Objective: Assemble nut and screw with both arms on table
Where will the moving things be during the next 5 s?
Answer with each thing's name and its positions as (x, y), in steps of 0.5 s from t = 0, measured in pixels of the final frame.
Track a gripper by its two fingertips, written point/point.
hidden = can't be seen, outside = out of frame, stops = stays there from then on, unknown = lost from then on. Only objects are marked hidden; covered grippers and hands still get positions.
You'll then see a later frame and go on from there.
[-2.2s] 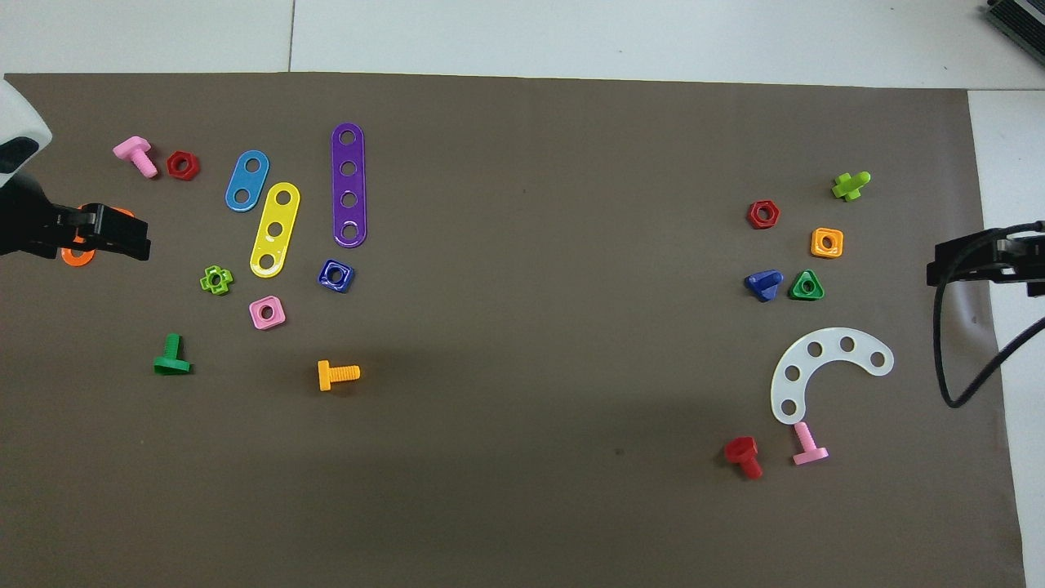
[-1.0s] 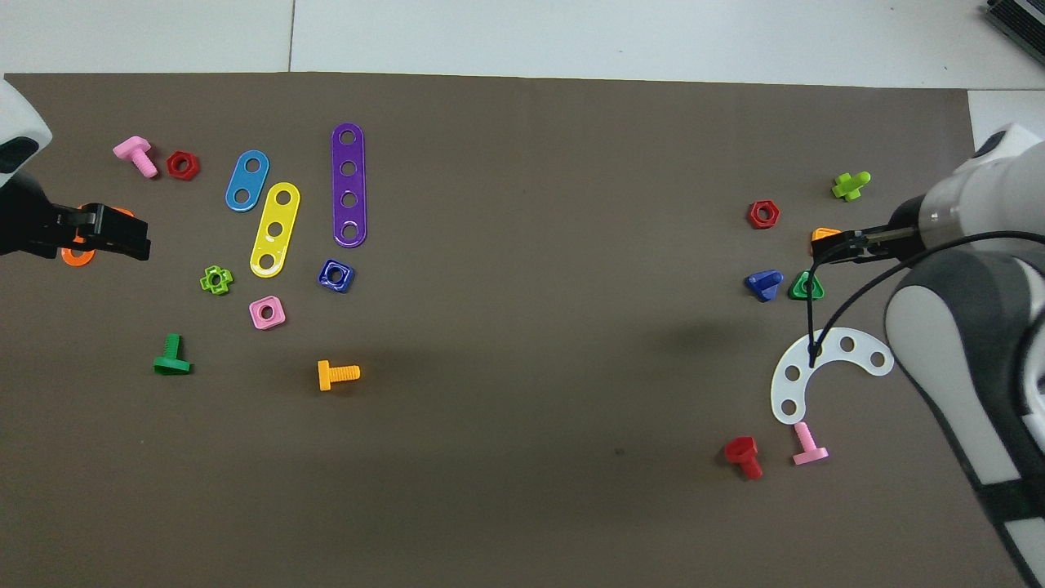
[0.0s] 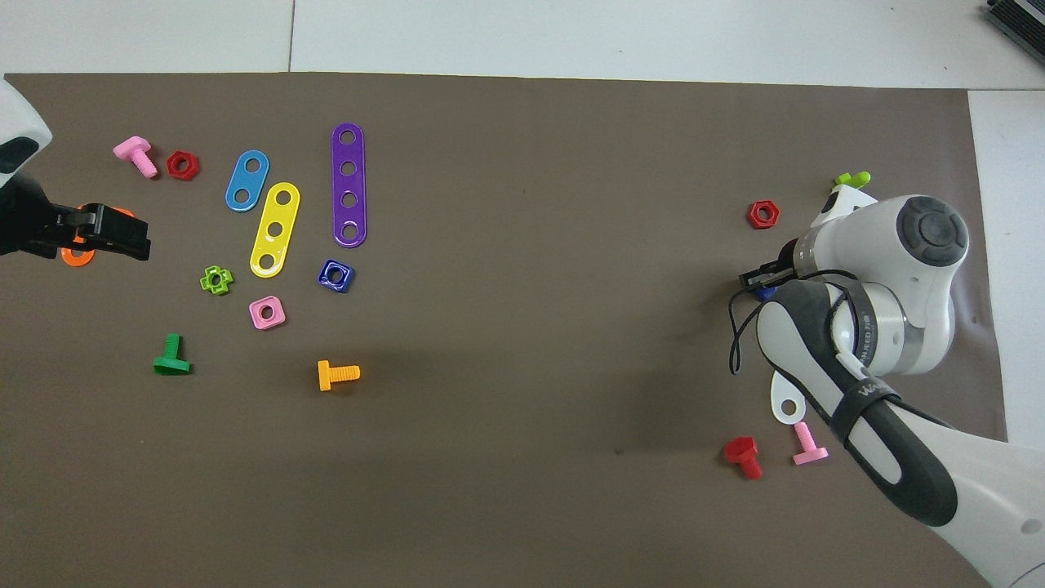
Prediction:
blue screw with triangular head: (763, 284) (763, 284) (762, 284) (693, 279) (614, 273) hidden hidden (514, 289) stops
robot's left gripper: (140, 249)/(51, 248) (140, 249)/(51, 248) (142, 251)/(54, 250) (161, 258)/(77, 253) (224, 249)/(152, 242) (290, 242)/(230, 228) (335, 260)/(290, 238) (361, 286)/(320, 263) (352, 288)/(313, 264) stops
robot's right gripper: (778, 271)/(747, 281) (773, 275)/(752, 282) (768, 277)/(757, 281) (742, 250)/(731, 252) (573, 274)/(560, 274) (530, 283)/(518, 283) (527, 282)/(507, 281) (627, 242)/(563, 228) (840, 222)/(762, 213) (1011, 271)/(916, 262) (1016, 282)/(922, 272)

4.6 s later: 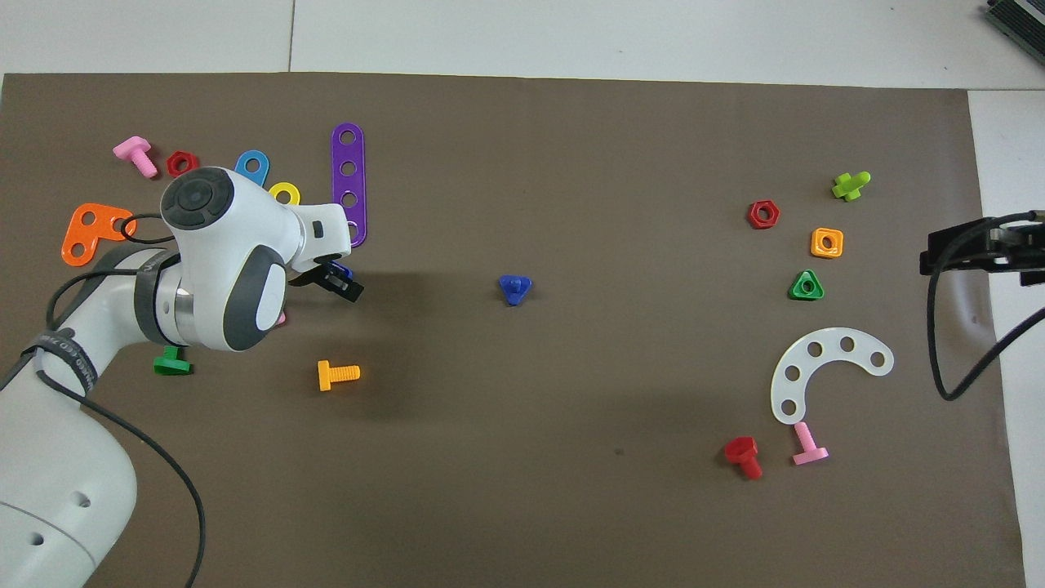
blue square nut: (336, 276) (336, 276) (336, 276) (349, 269) (419, 266) (473, 267) (518, 268) (519, 274) (516, 280) (512, 289) (509, 294)
robot's left gripper: (351, 288)/(316, 266) (349, 288)/(318, 269) (344, 284)/(322, 271) (354, 271)/(329, 261) (434, 269)/(405, 265) (503, 269)/(474, 270) (527, 272)/(498, 273) (530, 276)/(501, 277) (528, 282)/(499, 283) (524, 289)/(496, 290) (524, 291)/(494, 292)
robot's right gripper: (1023, 274)/(927, 264) (1012, 284)/(919, 275) (1002, 286)/(909, 278) stops

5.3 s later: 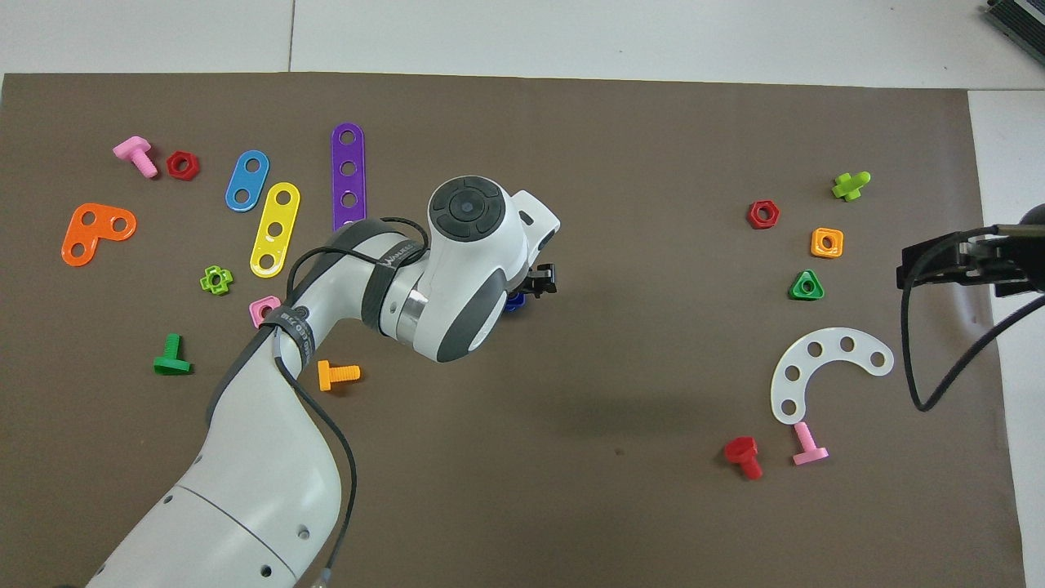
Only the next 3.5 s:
robot's left gripper: (535, 289)/(483, 291) (492, 244)/(437, 251) (321, 183)/(262, 187) (189, 200)/(121, 194) (136, 239)/(51, 231) (126, 250)/(33, 241) stops

